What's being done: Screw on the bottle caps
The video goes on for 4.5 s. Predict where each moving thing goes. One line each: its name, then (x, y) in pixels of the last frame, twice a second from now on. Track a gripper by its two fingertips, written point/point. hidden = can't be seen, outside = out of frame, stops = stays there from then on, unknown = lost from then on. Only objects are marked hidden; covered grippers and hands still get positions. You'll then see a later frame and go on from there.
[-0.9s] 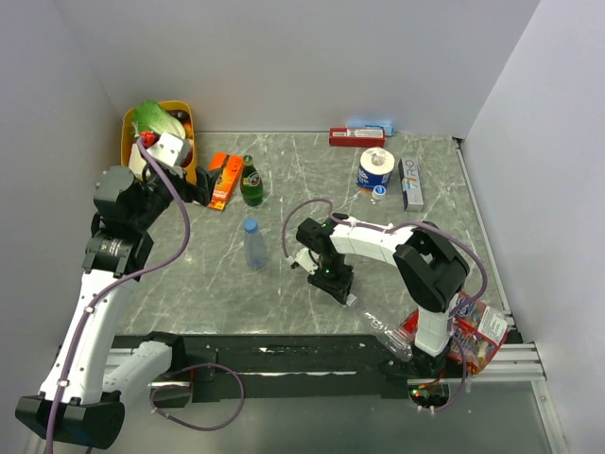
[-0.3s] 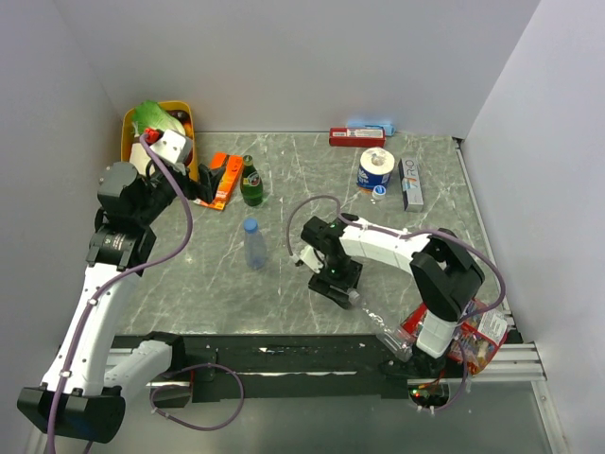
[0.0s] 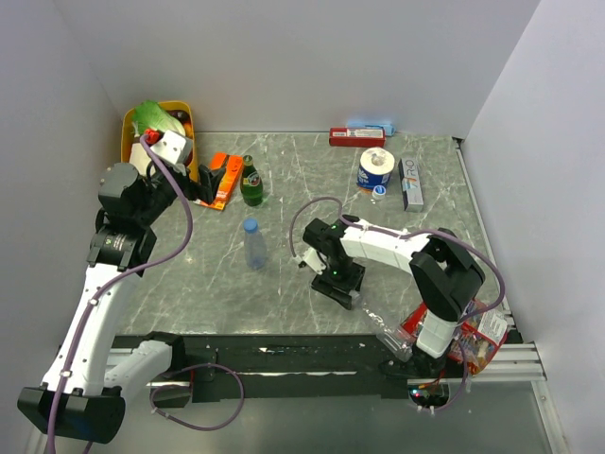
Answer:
clear plastic bottle: (383, 328) (386, 328) (370, 297) hidden hidden hidden hidden hidden hidden hidden
blue and white bottle cap: (379, 192) (379, 192) (379, 192) hidden hidden (312, 213) (308, 217) stops
robot's left gripper: (191, 148)/(224, 168) (191, 149)/(224, 168) (197, 146)/(229, 165) (194, 115)/(227, 137) (197, 116)/(229, 137) stops
robot's right gripper: (348, 308)/(357, 290) (350, 304)/(355, 294) (336, 279)/(341, 270) (330, 226)/(336, 217) (312, 214)/(318, 206) (307, 217)/(313, 209) (301, 228)/(311, 212) (301, 230)/(312, 212) (308, 240)/(323, 213) unknown

